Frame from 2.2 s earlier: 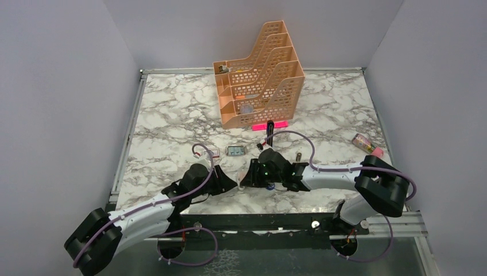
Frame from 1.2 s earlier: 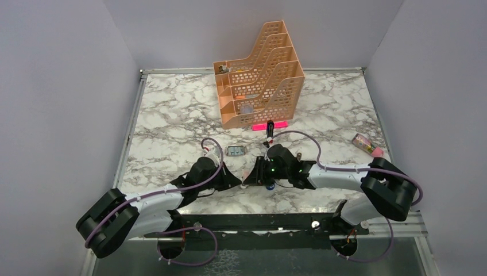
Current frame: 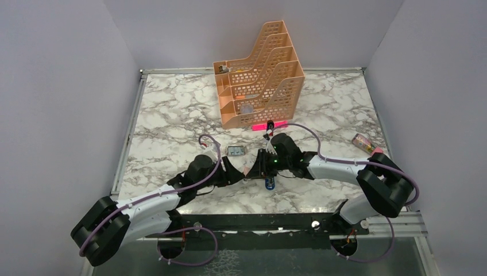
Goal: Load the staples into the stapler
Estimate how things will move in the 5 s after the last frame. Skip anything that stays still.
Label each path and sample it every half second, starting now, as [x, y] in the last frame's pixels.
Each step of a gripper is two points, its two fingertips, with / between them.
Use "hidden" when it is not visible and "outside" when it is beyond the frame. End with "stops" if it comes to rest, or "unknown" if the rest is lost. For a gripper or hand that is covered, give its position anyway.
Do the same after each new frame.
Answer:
robot's right gripper: [247, 177]/[250, 177] [246, 179]/[249, 179] [249, 180]/[252, 181] [253, 171]/[256, 172] [251, 166]/[255, 166] [242, 181]/[253, 177] [243, 182]/[250, 179] [245, 177]/[249, 176] [243, 176]/[247, 176] [243, 177]/[247, 178] [248, 170]/[253, 170]

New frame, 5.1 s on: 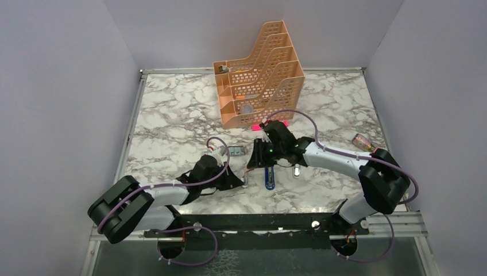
robot's left gripper: [243, 183]/[243, 183] [244, 184]/[244, 184] [242, 183]/[242, 183] [238, 183]/[239, 182] [227, 175]/[230, 175] [203, 146]/[219, 143] [200, 148]/[218, 145] stops
robot's right gripper: [248, 166]/[253, 166] [244, 165]/[251, 164] [244, 160]/[254, 159] [245, 155]/[255, 154] [248, 154]/[257, 152] [246, 150]/[256, 149] [245, 151]/[251, 151] [245, 149]/[246, 149] [251, 147]/[251, 147] [254, 146]/[258, 146] [241, 140]/[245, 139]

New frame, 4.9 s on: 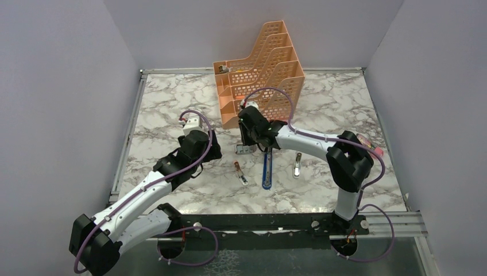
robot's right gripper: [243, 140]/[247, 139] [238, 145]/[241, 144] [237, 146]/[241, 145] [238, 147]/[242, 146] [238, 147]/[241, 146] [242, 143]/[244, 143] [262, 153]/[265, 153] [271, 156]/[273, 156] [268, 160]/[271, 161] stops

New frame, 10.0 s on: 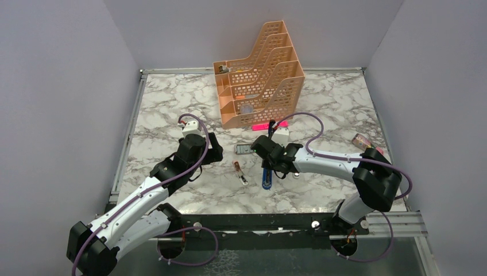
robot's right gripper: [266, 162]/[271, 163] [258, 152]/[262, 152] [242, 148]/[248, 147] [242, 147]/[247, 146] [241, 149]/[246, 147] [242, 147]/[245, 146] [243, 148]/[246, 147] [246, 148]/[248, 147] [263, 144]/[266, 143] [291, 151]/[294, 151] [300, 163]/[303, 164]

